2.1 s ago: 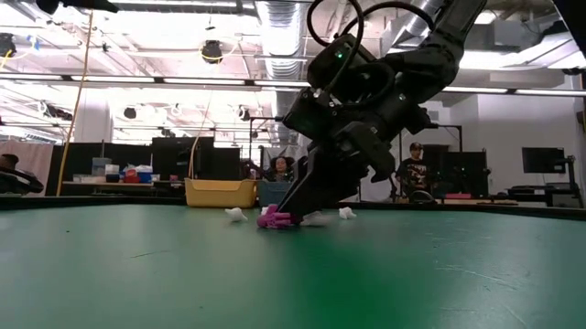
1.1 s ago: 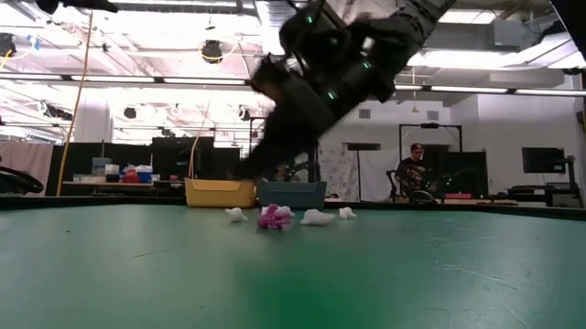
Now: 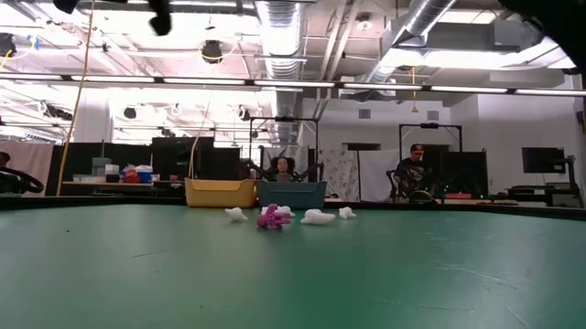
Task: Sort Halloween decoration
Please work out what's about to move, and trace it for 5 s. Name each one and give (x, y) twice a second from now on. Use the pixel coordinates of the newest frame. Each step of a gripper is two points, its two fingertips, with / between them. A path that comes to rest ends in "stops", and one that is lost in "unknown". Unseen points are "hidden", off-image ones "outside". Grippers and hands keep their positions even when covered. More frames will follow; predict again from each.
robot's left gripper: (128, 3)/outside outside (125, 10)/outside (125, 10)/outside (125, 10)/outside (125, 10)/outside (125, 10)/outside (126, 8)/outside (124, 13)/outside stops
robot's right gripper: outside outside outside outside outside outside (290, 28)/(297, 40) outside outside/(400, 7) (349, 104)/(353, 112) (277, 176)/(286, 185)

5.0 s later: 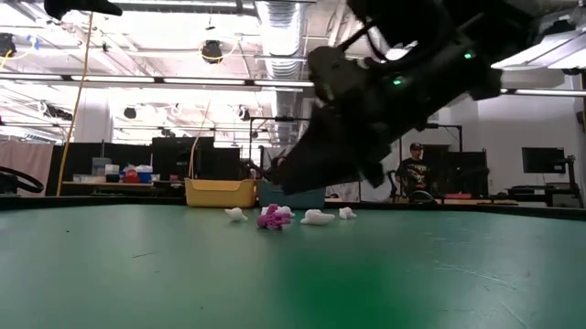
robot's left gripper: (123, 15)/outside (123, 15)/outside (122, 16)/outside (122, 15)/outside (122, 16)/outside (122, 15)/outside (123, 15)/outside (126, 6)/outside stops
robot's right gripper: (277, 176)/(286, 185) (263, 214)/(286, 220) (265, 208)/(282, 211) (265, 217)/(283, 220) (265, 232)/(278, 231) (240, 205)/(241, 205) (161, 88)/(163, 89) (32, 33)/(35, 36) outside outside outside

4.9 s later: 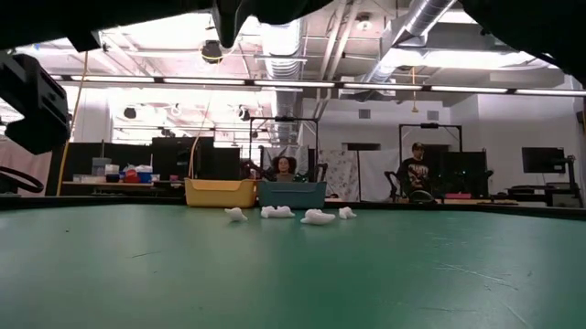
robot's left gripper: (124, 3)/outside (124, 3)/outside (124, 2)/outside (124, 2)/outside (125, 14)/outside (122, 35)/(134, 19) (120, 43)/(135, 28) (115, 42)/(131, 30) stops
robot's right gripper: outside outside outside outside (413, 59)/(414, 63) (369, 143)/(371, 146) (338, 164)/(339, 169) (347, 188)/(347, 191) (348, 192)/(344, 189) (333, 240)/(331, 233) (339, 262)/(340, 257)

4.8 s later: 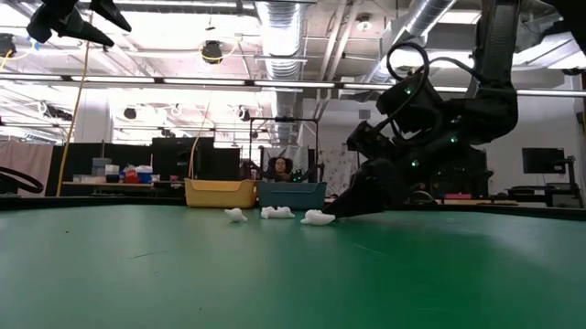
robot's right gripper: (340, 264)/(340, 257) (336, 257)/(337, 254) (324, 221)/(325, 221) (288, 157)/(289, 158) (227, 128)/(229, 128) (205, 143)/(208, 144) (223, 151)/(226, 153) (221, 151)/(226, 153) (222, 95)/(228, 102) (367, 40)/(369, 47) (411, 75)/(414, 84)

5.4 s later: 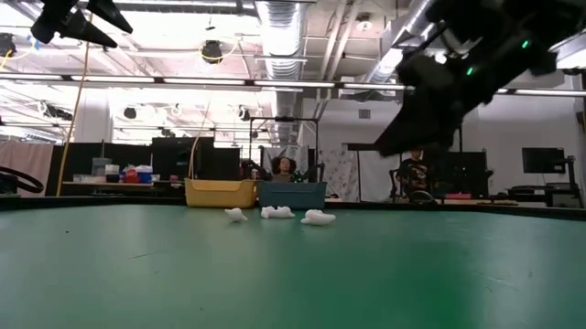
small white ghost figure: (313, 217) (305, 217) (295, 218) (287, 219) (282, 219) stops
robot's right gripper: (376, 143)/(380, 150) (320, 198)/(327, 201) (303, 217)/(310, 218) (262, 162)/(269, 168) (306, 202)/(308, 201) (343, 209)/(331, 203) (368, 228)/(344, 224) (366, 217)/(334, 206) (326, 213)/(300, 201) (330, 255)/(308, 244) (332, 285)/(321, 276)

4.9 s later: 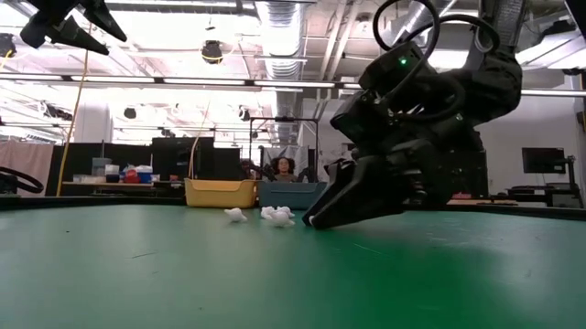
robot's right gripper: (334, 286)/(321, 275) (328, 282)/(324, 278) (309, 220)/(309, 220) (247, 129)/(248, 130) (215, 126)/(217, 126) (229, 152)/(233, 152) (228, 151)/(235, 154) (285, 64)/(287, 68) (354, 95)/(354, 101) (324, 156)/(323, 161) (279, 179)/(277, 182)

